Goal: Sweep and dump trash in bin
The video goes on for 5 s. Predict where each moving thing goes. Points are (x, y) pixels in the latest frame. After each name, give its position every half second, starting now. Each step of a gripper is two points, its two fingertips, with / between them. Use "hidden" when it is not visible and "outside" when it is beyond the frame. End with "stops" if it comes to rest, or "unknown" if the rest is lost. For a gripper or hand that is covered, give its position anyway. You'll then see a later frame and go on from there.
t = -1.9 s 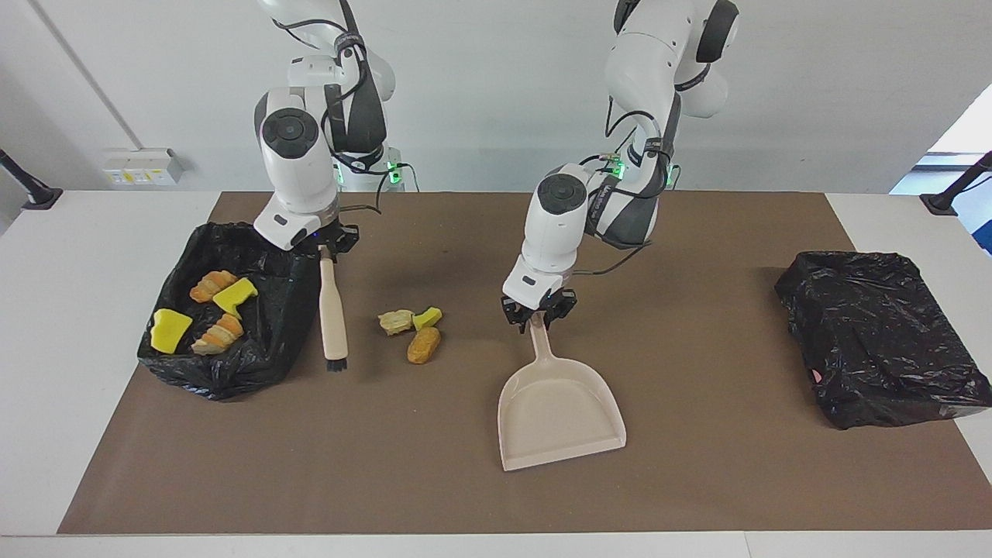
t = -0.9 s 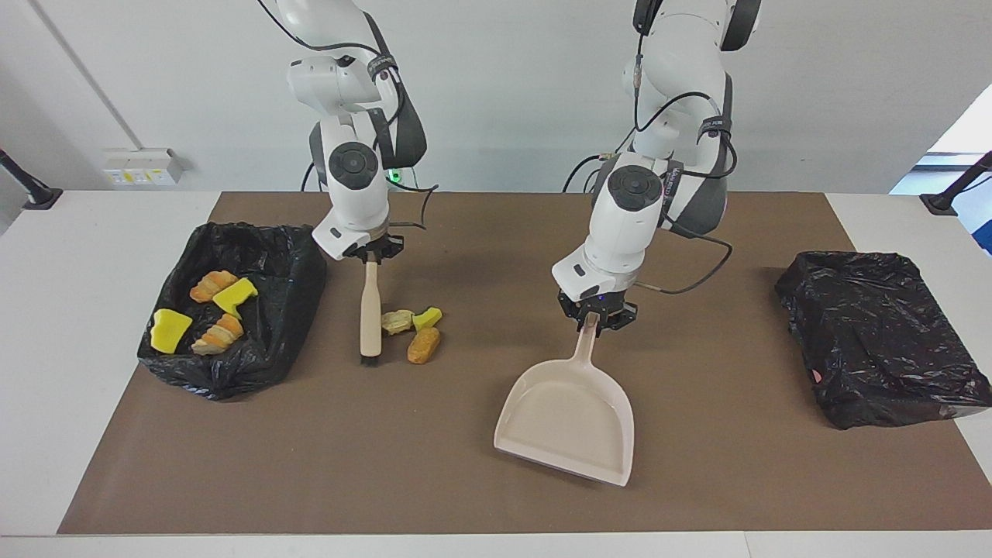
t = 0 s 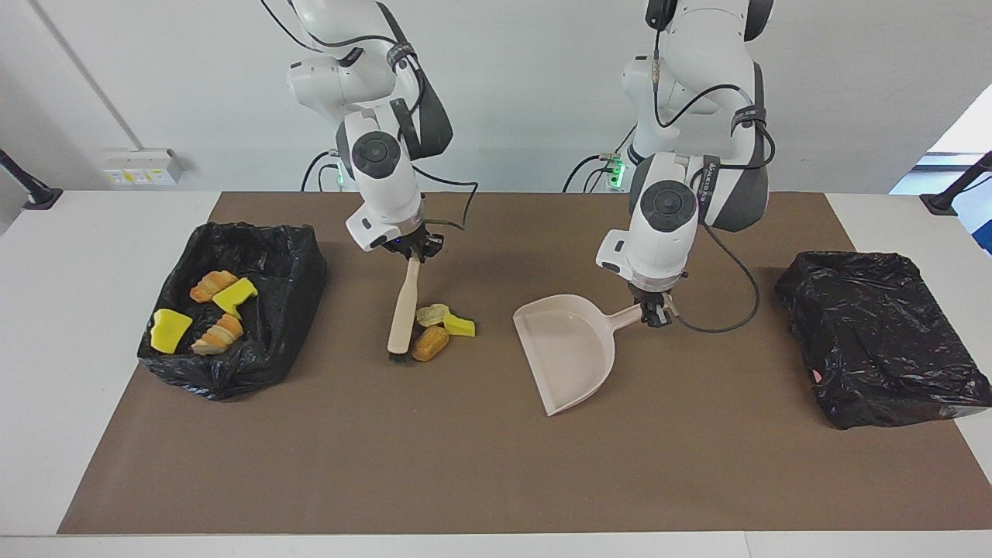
beige hand brush: (405, 307) (392, 313) (423, 305) (458, 296) (496, 289) (473, 285) (449, 275) (429, 259) (485, 251) (515, 247) (502, 236)
beige dustpan: (569, 347) (563, 338) (549, 326) (544, 320) (539, 318) (538, 316) (547, 312) (550, 298) (544, 290) (549, 293) (573, 304)
yellow sponge piece: (459, 324) (459, 324) (476, 316) (496, 303) (516, 288) (511, 288) (522, 285) (530, 270) (524, 263) (533, 268) (556, 278)
pale bread piece: (432, 315) (431, 313) (446, 310) (467, 299) (481, 285) (474, 287) (473, 287) (473, 287) (518, 289) (539, 298) (565, 311)
golden brown bread roll: (431, 343) (431, 343) (449, 335) (480, 328) (516, 322) (513, 322) (522, 319) (525, 303) (552, 298) (566, 304) (594, 314)
robot's left gripper: (639, 307)/(646, 320) (627, 300)/(632, 312) (620, 296)/(624, 309) (611, 292)/(615, 304) (608, 295)/(612, 307) (604, 294)/(608, 306) (625, 288)/(627, 301) (617, 274)/(618, 286) (612, 272)/(614, 283) (615, 274)/(618, 286) (647, 284)/(651, 296)
robot's right gripper: (411, 258)/(422, 260) (385, 263)/(396, 262) (412, 257)/(423, 257) (463, 244)/(474, 243) (506, 243)/(517, 243) (483, 233)/(495, 233) (437, 212)/(447, 214) (444, 212)/(454, 213) (496, 205)/(506, 206) (523, 198)/(533, 198) (493, 189)/(504, 188)

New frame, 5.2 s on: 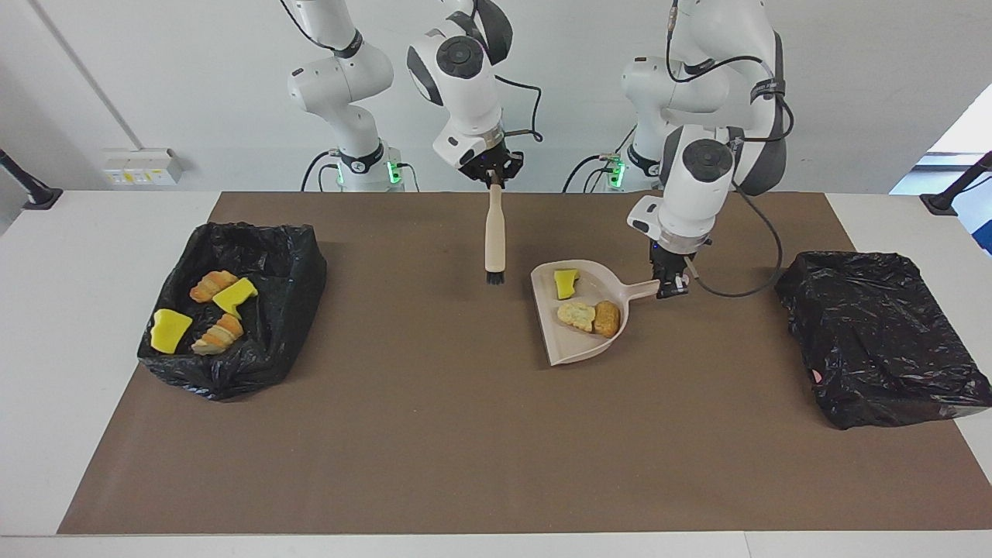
beige dustpan: (584, 308) (624, 315) (742, 304) (816, 292) (859, 295) (908, 298) (940, 302) (964, 275) (948, 271) (923, 274) (876, 292)
yellow sponge piece: (566, 282) (603, 287) (716, 275) (789, 264) (826, 268) (869, 273) (896, 286) (908, 276) (880, 294) (845, 319) (845, 319)
pale bread piece: (577, 316) (623, 321) (736, 313) (807, 300) (842, 305) (881, 312) (861, 337) (871, 365) stops
golden brown bread roll: (606, 318) (655, 321) (771, 316) (846, 306) (880, 307) (920, 308) (892, 340) (890, 348) stops
robot's left gripper: (668, 284)/(673, 296) (733, 280)/(741, 293) (829, 278)/(837, 292) (908, 272)/(916, 285) (989, 260)/outside outside outside outside outside outside (892, 224)/(909, 235)
robot's right gripper: (490, 184)/(501, 184) (483, 184)/(493, 184) (483, 198)/(493, 197) (481, 206)/(491, 205) (484, 213)/(494, 213) (476, 214)/(507, 213) (439, 239)/(480, 240) (384, 243)/(430, 245) (334, 223)/(384, 226) (277, 191)/(332, 196) (203, 169)/(261, 170)

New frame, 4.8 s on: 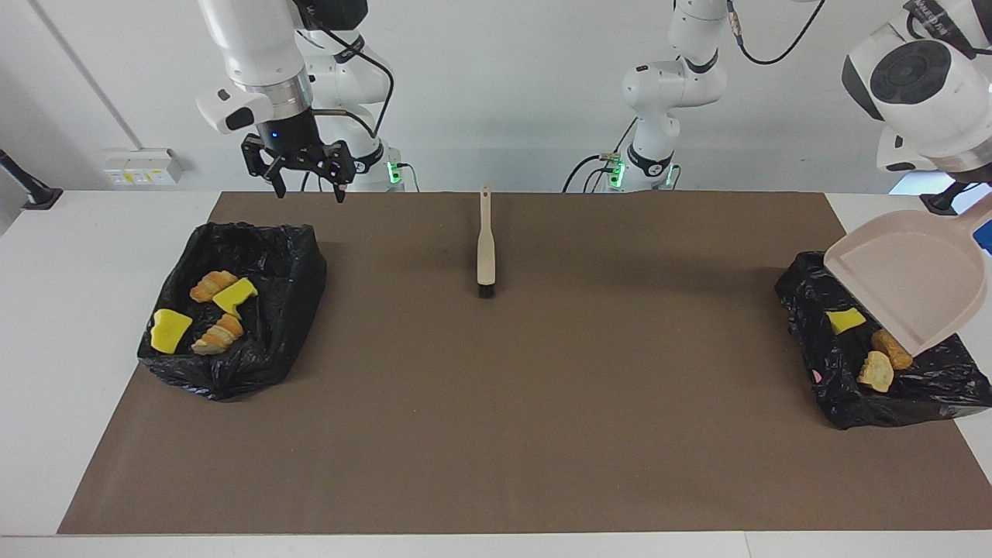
beige dustpan: (916, 274) (801, 325) (727, 360) (622, 370) (519, 361) (508, 363) (501, 364) (502, 375) stops
robot's left gripper: (925, 212)/(942, 224) (839, 251)/(856, 261) (752, 290)/(769, 297) (619, 296)/(635, 300) (519, 286)/(533, 288) (504, 287)/(519, 289) (498, 293)/(513, 294) (499, 299)/(513, 301) (495, 305)/(521, 307) (533, 311)/(577, 310) (615, 327)/(660, 324)

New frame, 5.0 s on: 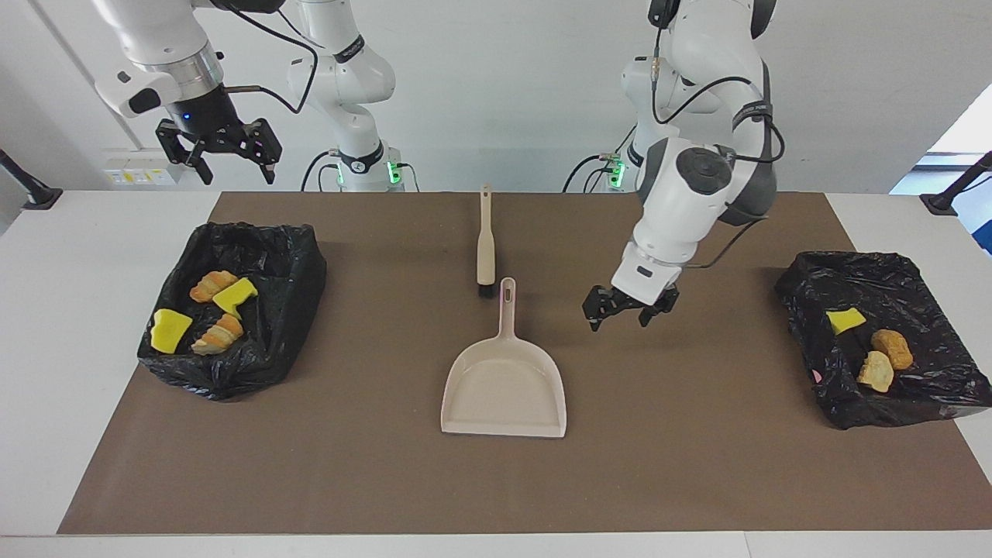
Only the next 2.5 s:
robot's left gripper: (608, 327)/(654, 324) (706, 304)/(755, 306) (759, 262)/(810, 268) (759, 223)/(812, 229) (768, 220)/(822, 224) (774, 205)/(830, 210)

